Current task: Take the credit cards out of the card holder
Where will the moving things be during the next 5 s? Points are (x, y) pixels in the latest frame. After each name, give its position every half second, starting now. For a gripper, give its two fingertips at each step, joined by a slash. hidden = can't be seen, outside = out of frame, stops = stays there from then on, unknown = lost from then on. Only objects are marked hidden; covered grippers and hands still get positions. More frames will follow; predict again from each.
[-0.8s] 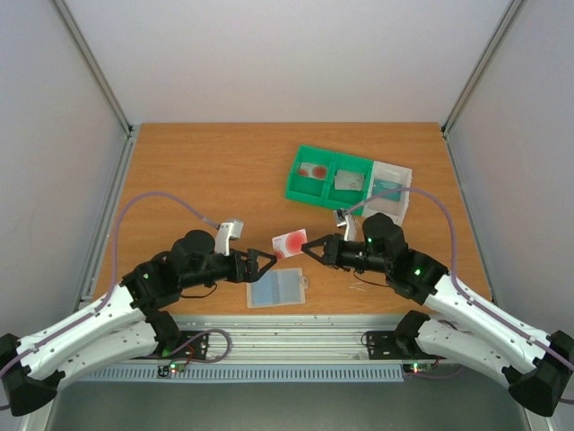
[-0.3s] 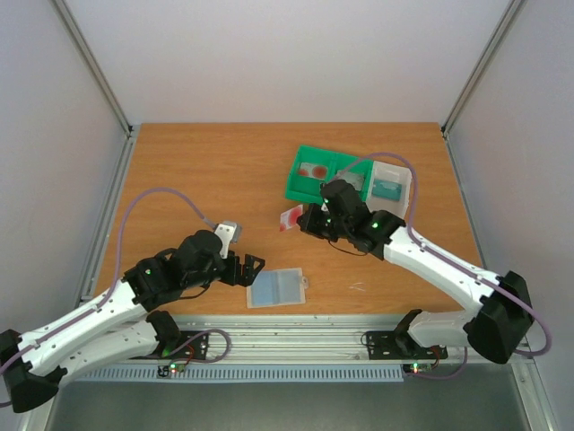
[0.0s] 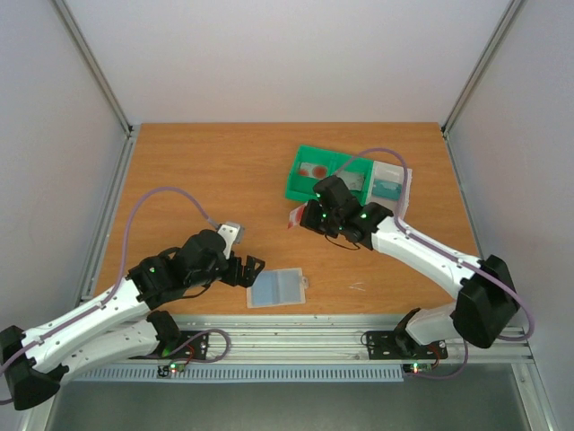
red and white credit card: (300, 215) (305, 197) (310, 180) (311, 173) stops
robot's left gripper: (233, 253)/(262, 265) (230, 256)/(259, 268) (228, 259)/(258, 269) (228, 260)/(257, 267) (229, 262)/(258, 269) (229, 262)/(258, 267) (231, 261)/(260, 266) (236, 269)/(261, 270) (238, 275)/(259, 276) (246, 280)/(263, 280) (247, 286)/(264, 284)
robot's right gripper: (303, 218)/(303, 218) (312, 197)/(312, 197) (311, 179)/(311, 179) (308, 169)/(308, 169) (311, 162)/(311, 162) (312, 164)/(312, 164) (310, 162)/(312, 162) (311, 162)/(320, 163) (317, 170)/(329, 171) (304, 236)/(315, 234) (298, 278)/(309, 273)

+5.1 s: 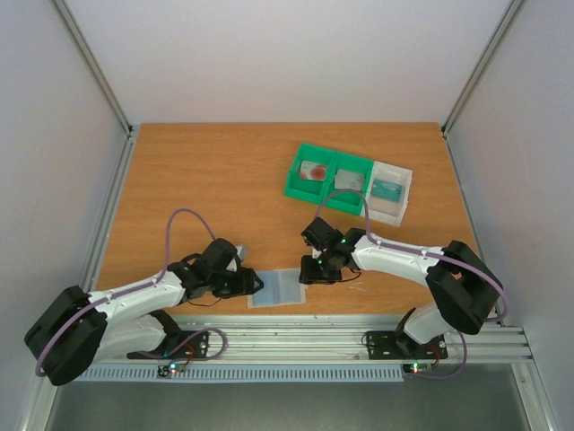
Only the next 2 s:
robot's left gripper: (248, 287)/(263, 286) (259, 283)/(265, 282) (259, 282)/(266, 280) (236, 264)/(263, 263) (185, 230)/(215, 234)
robot's right gripper: (301, 284)/(310, 280) (302, 286)/(305, 285) (303, 282)/(305, 282) (306, 270)/(320, 264) (325, 235)/(359, 222)

